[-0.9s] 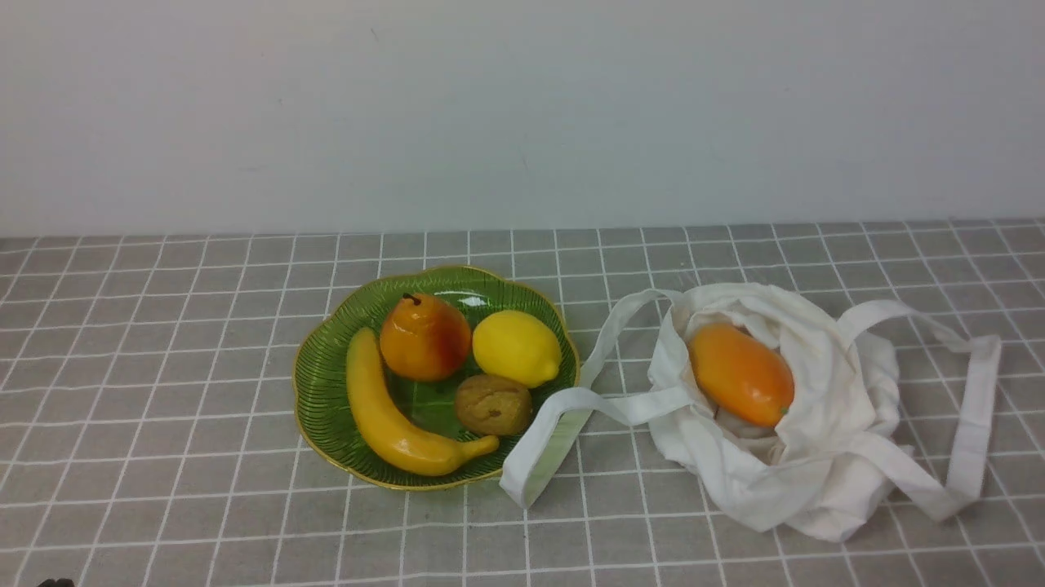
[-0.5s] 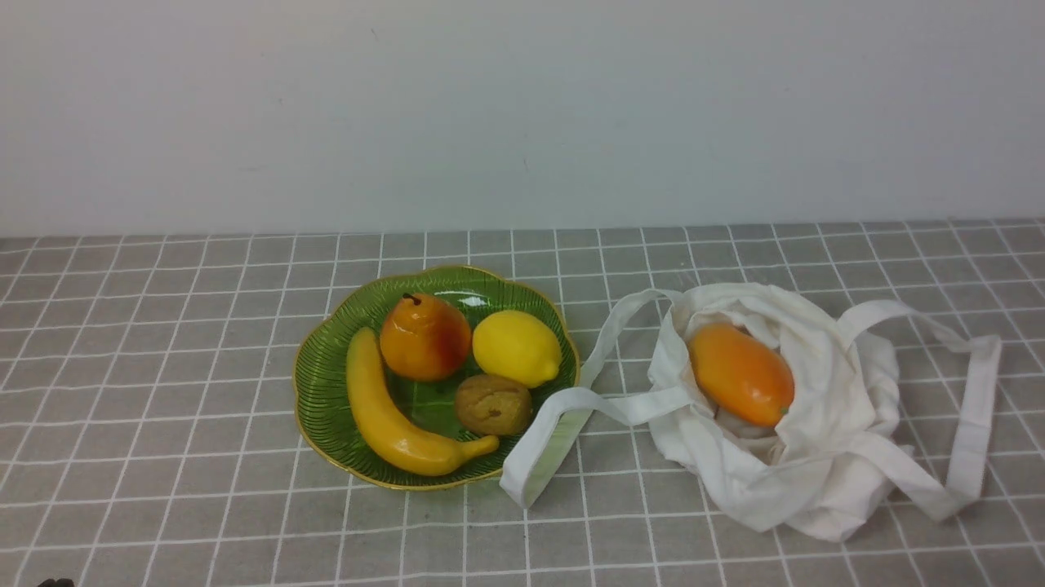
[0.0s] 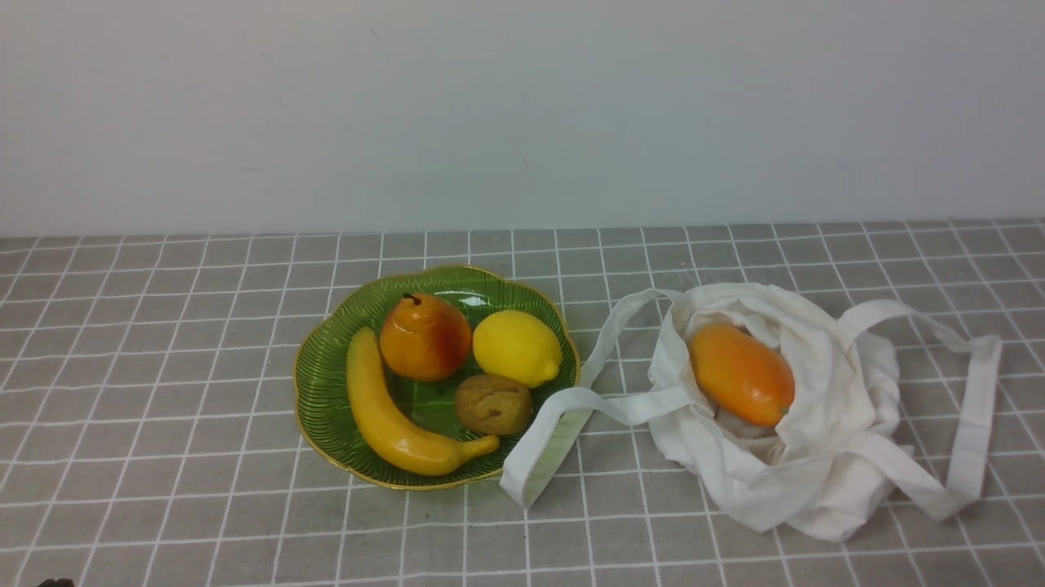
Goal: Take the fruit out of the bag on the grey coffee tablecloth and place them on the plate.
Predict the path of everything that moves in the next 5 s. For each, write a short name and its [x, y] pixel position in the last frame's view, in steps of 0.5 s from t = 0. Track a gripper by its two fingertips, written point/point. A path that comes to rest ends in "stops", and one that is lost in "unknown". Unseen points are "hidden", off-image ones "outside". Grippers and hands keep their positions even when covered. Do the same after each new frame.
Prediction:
orange mango: [741, 373] [741, 373] [741, 373] [741, 373] [741, 373] [741, 373] [741, 376] [743, 379] [756, 330] [574, 288] [440, 346]
robot's right gripper: outside outside outside outside [846, 321]/[846, 321] [714, 337]/[750, 318] [710, 384]/[766, 346] [725, 399]/[770, 366] [746, 352]/[798, 319] [579, 312]/[630, 289] [415, 378]/[463, 348]

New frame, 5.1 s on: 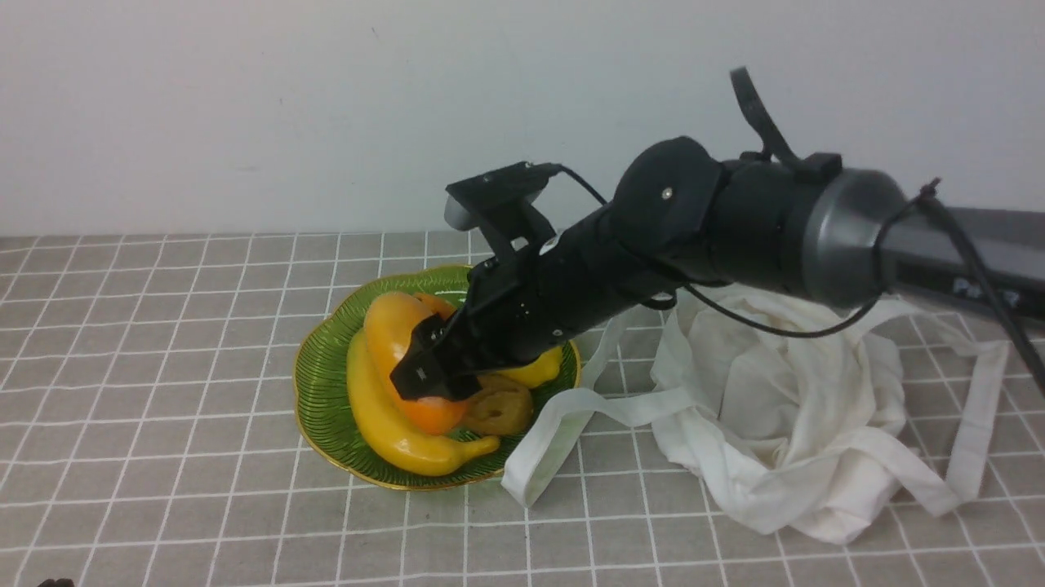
orange mango: [418, 362] [427, 383] [425, 389] stops
red-orange pear: [424, 338] [427, 328] [429, 321] stops
robot's right gripper: [406, 383]/[453, 353] [413, 397]/[459, 364] [410, 374]/[466, 331] [709, 92]/[710, 91] [1030, 89]/[1031, 89] outside outside outside outside outside outside

